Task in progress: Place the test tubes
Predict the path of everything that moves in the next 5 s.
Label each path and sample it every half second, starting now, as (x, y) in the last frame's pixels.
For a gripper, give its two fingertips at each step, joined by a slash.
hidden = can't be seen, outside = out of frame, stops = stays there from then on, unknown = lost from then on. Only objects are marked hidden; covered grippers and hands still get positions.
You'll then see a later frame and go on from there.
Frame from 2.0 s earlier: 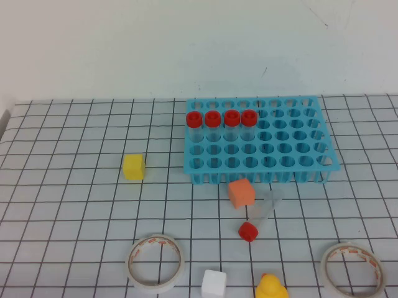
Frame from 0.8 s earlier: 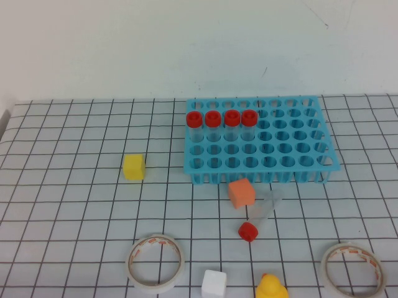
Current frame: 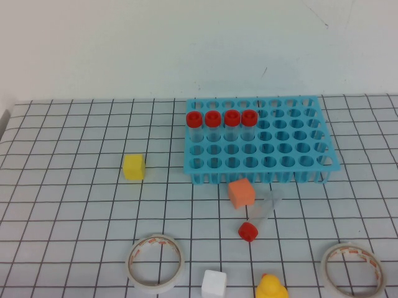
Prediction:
clear test tube with red cap: (261, 215) (261, 215) (261, 215) (261, 215) (261, 215) (261, 215) (261, 215) (261, 215) (255, 207) (244, 193) (193, 172)
left gripper: outside outside outside outside outside outside outside outside outside (1, 255)/(11, 258) (7, 219)/(22, 228)
right gripper: outside outside outside outside outside (323, 216)/(325, 206) (289, 223)/(283, 200) (280, 220)/(272, 199) (269, 213)/(263, 195) (255, 203)/(254, 188) (199, 191)/(204, 170)

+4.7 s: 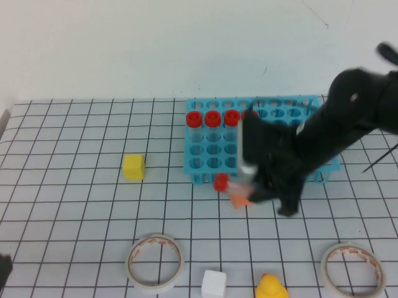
clear test tube with red cap: (239, 188) (162, 162) (114, 199) (99, 220) (90, 217) (81, 210) (60, 197) (29, 186) (18, 183) (22, 186) (99, 149)
left gripper: (1, 255)/(11, 258) (12, 195)/(30, 209) (13, 176)/(63, 216) (51, 179)/(91, 212) (55, 175)/(89, 202) (49, 168)/(81, 191) (28, 158)/(61, 178) (9, 151)/(30, 164) (0, 147)/(16, 158) (0, 143)/(17, 157) (76, 109)/(97, 124)
right gripper: (250, 199)/(251, 185) (166, 185)/(173, 161) (117, 228)/(127, 193) (103, 254)/(113, 213) (146, 271)/(150, 233) (201, 288)/(198, 256) outside outside outside outside outside

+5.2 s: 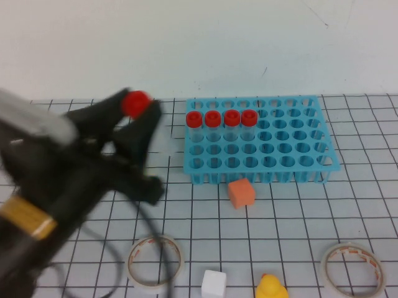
clear test tube with red cap: (153, 125) (267, 110) (274, 107) (269, 108) (267, 112) (267, 115) (266, 120) (266, 126) (266, 130) stops
left gripper: (126, 91)/(156, 104) (258, 80)/(282, 92) (268, 80)/(289, 91) (264, 83)/(283, 93) (262, 89)/(280, 98) (262, 93)/(280, 102) outside outside (12, 3)/(78, 26) outside outside

